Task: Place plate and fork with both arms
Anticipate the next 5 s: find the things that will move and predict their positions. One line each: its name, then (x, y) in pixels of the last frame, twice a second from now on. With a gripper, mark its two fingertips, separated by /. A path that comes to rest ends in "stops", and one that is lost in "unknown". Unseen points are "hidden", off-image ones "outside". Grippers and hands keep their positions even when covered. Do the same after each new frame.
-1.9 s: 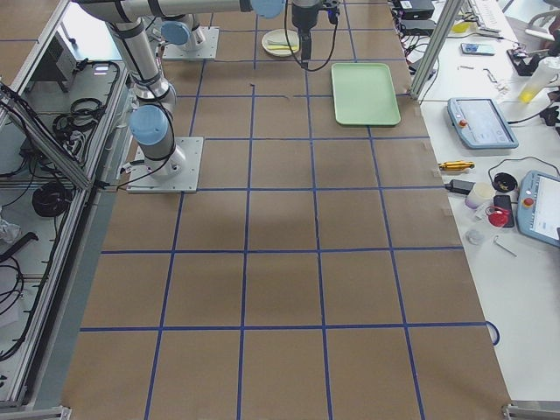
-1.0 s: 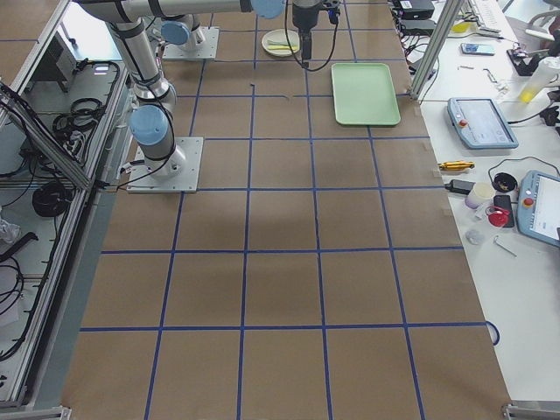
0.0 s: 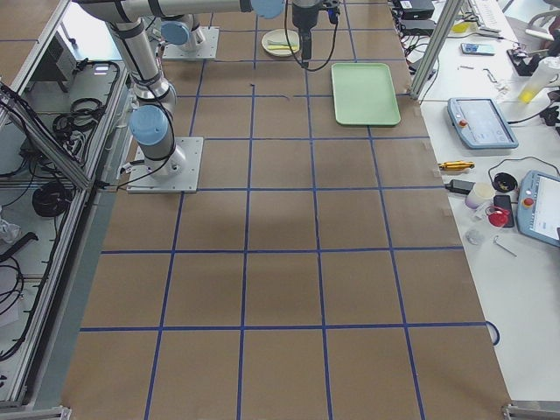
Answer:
round white plate: (281, 43) (281, 43) (281, 43) (281, 43) (281, 43) (281, 43) (281, 43) (281, 43) (281, 43) (283, 44) (292, 46)
pale green spoon: (279, 43) (279, 43) (279, 43) (279, 43) (279, 43) (279, 43) (279, 43) (279, 43) (279, 43) (281, 44) (290, 46)
robot's left gripper: outside outside outside outside outside (290, 7)/(290, 17) (282, 25)/(281, 34) (280, 28)/(280, 36) (280, 28)/(280, 36) (281, 32)/(281, 33) (289, 32)/(290, 32)

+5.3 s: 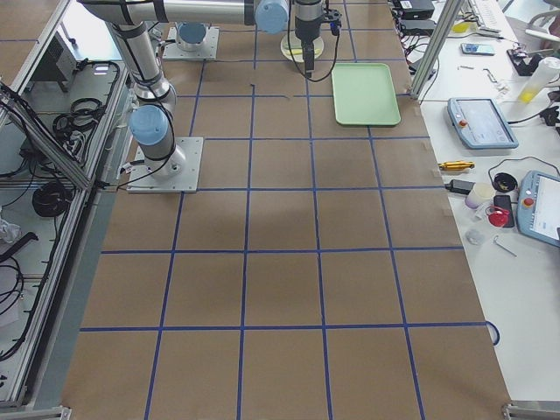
round white plate: (303, 46) (332, 56) (356, 76) (360, 81) (364, 87) stops
yellow plastic fork: (303, 52) (332, 61) (356, 82) (359, 88) (363, 93) stops
pale green spoon: (301, 46) (330, 56) (353, 76) (357, 81) (361, 87) stops
robot's left gripper: (300, 32)/(300, 32) (325, 41)/(325, 41) (351, 62)/(351, 63) (359, 73)/(359, 73) (360, 75)/(360, 76) (362, 75)/(363, 76) (354, 50)/(359, 58) (327, 12)/(331, 24) outside/(304, 2) outside outside
robot's right gripper: (306, 60)/(308, 77) (306, 60)/(308, 77) (305, 60)/(307, 77) (305, 60)/(307, 77) (305, 61)/(307, 78) (305, 61)/(307, 78) (306, 61)/(308, 78) (306, 61)/(308, 78) (305, 61)/(307, 78) (307, 60)/(309, 77) (323, 63)/(326, 79)

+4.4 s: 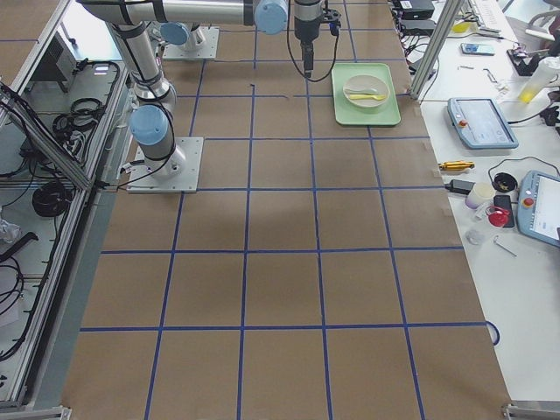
robot's right gripper: (306, 60)/(308, 77) (317, 62)/(319, 79) (345, 68)/(350, 84) (361, 82)/(365, 96) (365, 89)/(366, 99) (365, 91)/(366, 99) (364, 95)/(365, 101) (364, 96)/(365, 100) (366, 91)/(366, 94) (367, 94)/(368, 97) (365, 106)/(366, 109)

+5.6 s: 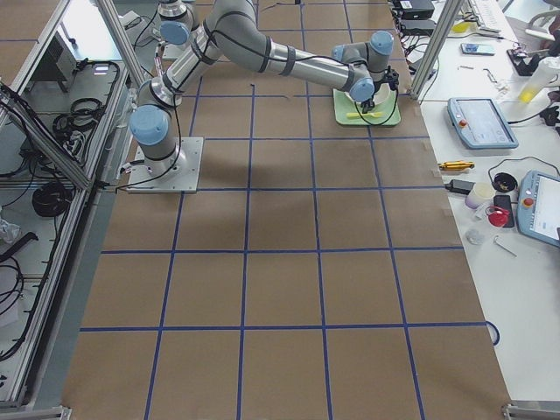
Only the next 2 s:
robot's right gripper: (362, 106)/(364, 113) (360, 87)/(364, 103) (323, 68)/(326, 85) (299, 59)/(300, 76) (298, 58)/(299, 75)

